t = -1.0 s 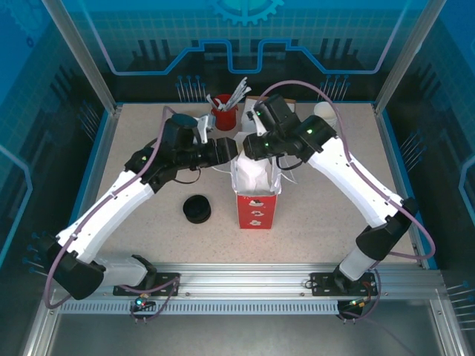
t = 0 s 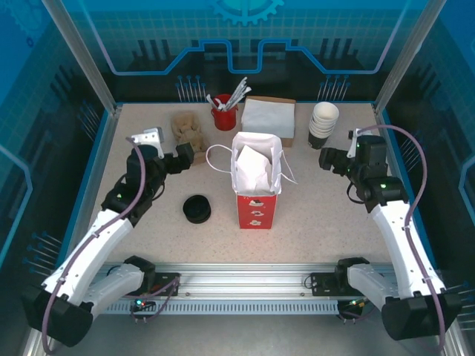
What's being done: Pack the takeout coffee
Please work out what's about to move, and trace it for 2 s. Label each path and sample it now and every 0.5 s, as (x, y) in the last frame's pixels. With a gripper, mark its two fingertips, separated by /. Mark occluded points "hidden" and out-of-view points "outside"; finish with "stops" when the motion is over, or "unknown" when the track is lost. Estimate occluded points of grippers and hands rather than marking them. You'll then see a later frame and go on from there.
robot's left gripper: (158, 149)/(186, 144) (142, 171)/(169, 165) (145, 172)/(171, 169) (154, 169)/(179, 169) (152, 166)/(177, 165)
robot's right gripper: (326, 153)/(353, 157) (326, 168)/(352, 172) (317, 164)/(343, 165) (308, 169)/(333, 166) (306, 167)/(331, 164)

